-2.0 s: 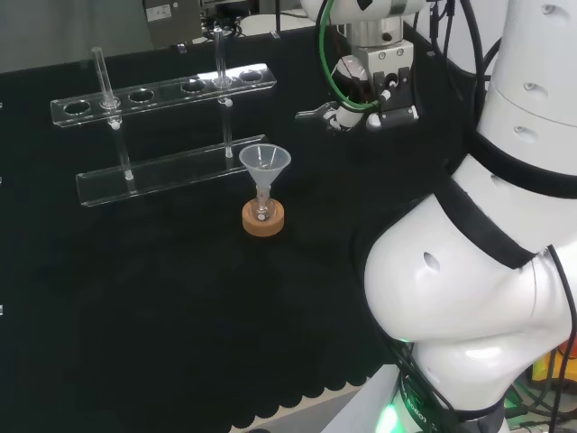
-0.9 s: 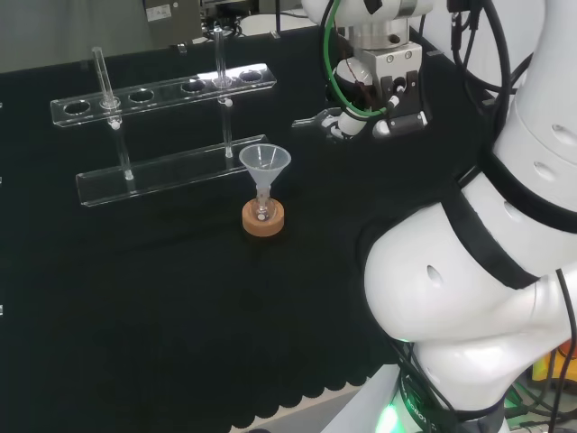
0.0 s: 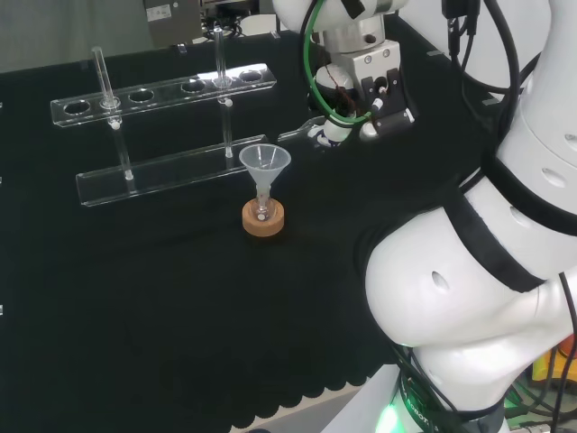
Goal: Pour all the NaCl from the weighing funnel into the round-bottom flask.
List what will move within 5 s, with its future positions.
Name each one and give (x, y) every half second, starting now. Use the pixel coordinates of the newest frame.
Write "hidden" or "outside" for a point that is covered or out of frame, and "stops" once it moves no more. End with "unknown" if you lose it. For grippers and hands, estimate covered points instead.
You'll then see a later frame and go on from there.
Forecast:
glass weighing funnel: (304, 131) (300, 136) (298, 138) (294, 137) (291, 137) (290, 137) stops
robot's hand: (325, 139) (322, 143) (320, 143) (318, 140) (316, 139) (315, 138) (316, 138) (318, 135) (312, 130) stops

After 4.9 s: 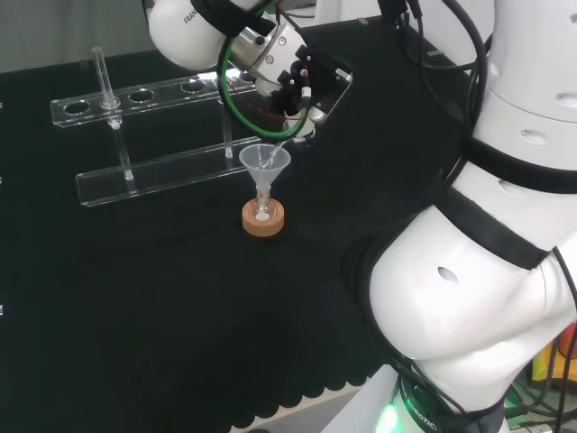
glass weighing funnel: (286, 137) (285, 137) (283, 138) (281, 138) (279, 139) (278, 139) (275, 140) stops
robot's hand: (307, 129) (308, 129) (307, 128) (305, 128) (303, 127) (301, 121) (298, 121) (294, 121) stops

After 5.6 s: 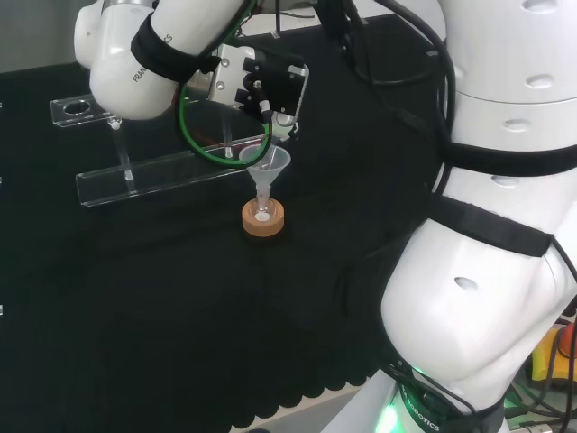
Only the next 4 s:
glass weighing funnel: (272, 141) (273, 138) (275, 134) (276, 130) (278, 126) (280, 122) (292, 123) (286, 127) (288, 115)
robot's hand: (293, 117) (296, 116) (301, 116) (302, 116) (305, 115) (309, 110) (320, 114) (312, 123) (315, 116)

